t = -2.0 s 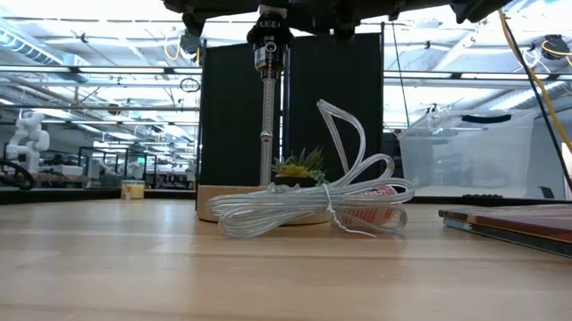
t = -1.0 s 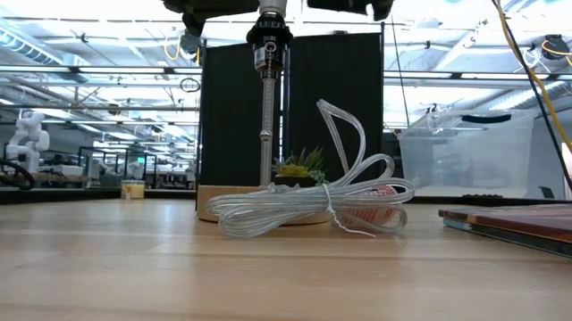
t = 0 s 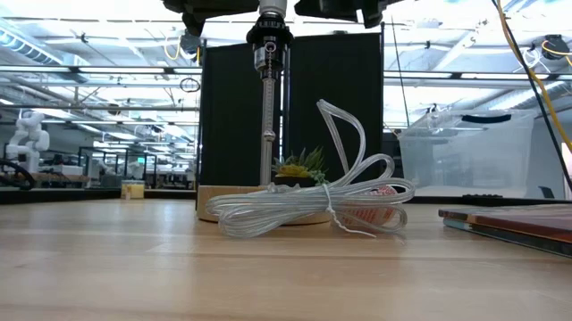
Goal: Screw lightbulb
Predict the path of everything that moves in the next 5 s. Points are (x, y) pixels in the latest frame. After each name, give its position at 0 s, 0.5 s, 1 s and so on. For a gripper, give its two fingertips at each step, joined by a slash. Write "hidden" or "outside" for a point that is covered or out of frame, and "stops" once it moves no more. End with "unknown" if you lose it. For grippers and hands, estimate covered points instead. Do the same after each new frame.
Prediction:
robot's left gripper: (256, 5)/(256, 5) (256, 5)/(256, 5) (256, 5)/(256, 5) (256, 6)/(256, 6) (258, 14)/(258, 14) (257, 17)/(257, 17) (255, 17)/(255, 17) (240, 0)/(240, 0) outside outside outside
robot's right gripper: (297, 11)/(297, 11) (290, 11)/(290, 11) (288, 6)/(288, 6) (288, 2)/(288, 2) (289, 7)/(289, 7) (291, 15)/(291, 15) (292, 16)/(292, 16) (291, 15)/(291, 15) (289, 12)/(289, 12) (287, 3)/(287, 3) outside

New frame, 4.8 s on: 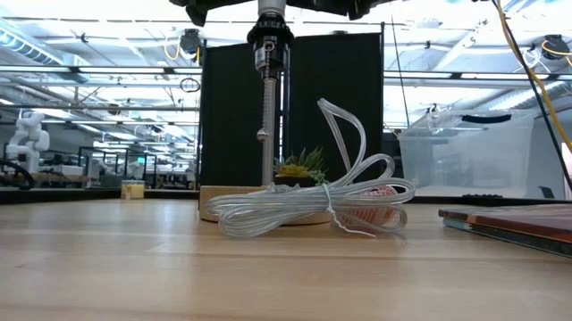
bundled clear power cord: (313, 189) (313, 189) (313, 189) (313, 189) (313, 189) (313, 189) (313, 189) (313, 189) (313, 189) (321, 189) (333, 189)
robot's left gripper: outside (254, 3)/(254, 3) outside outside outside outside outside outside outside outside (253, 2)/(253, 2)
robot's right gripper: outside outside (299, 5)/(299, 5) outside outside outside outside outside outside outside outside

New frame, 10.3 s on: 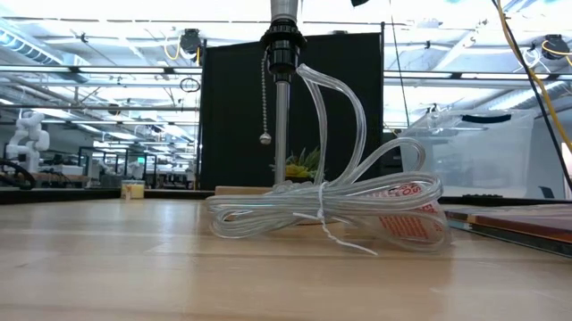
robot's right gripper: outside outside outside outside outside outside outside outside outside (315, 0)/(315, 0) outside

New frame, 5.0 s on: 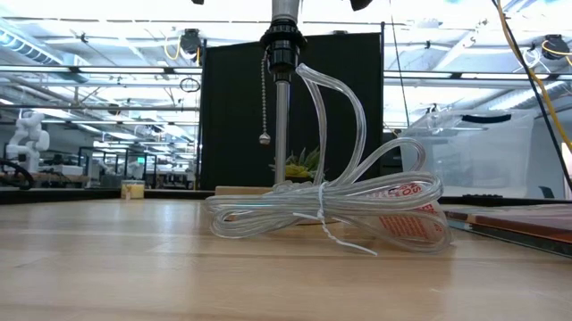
bundled clear power cord: (330, 189) (325, 189) (265, 189) stops
robot's left gripper: outside outside outside outside outside outside (255, 4)/(255, 4) outside outside outside outside
robot's right gripper: outside outside outside (315, 0)/(315, 0) outside outside outside outside outside outside outside

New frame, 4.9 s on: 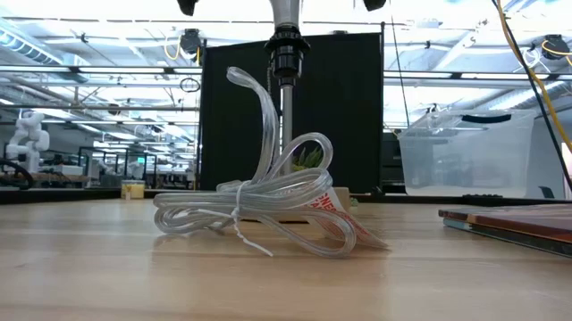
white lightbulb: (286, 5) (287, 4) (288, 4) (288, 4) (288, 4) (286, 4) (287, 3) (293, 3) stops
bundled clear power cord: (266, 189) (257, 189) (256, 189) (256, 189) (256, 189) (241, 189) (133, 184) (107, 183) (107, 183) (109, 183) (115, 184)
robot's left gripper: outside outside outside outside outside outside (257, 20)/(257, 20) outside outside outside outside
robot's right gripper: outside outside (321, 4)/(321, 4) (315, 11)/(315, 11) outside outside outside outside outside outside outside

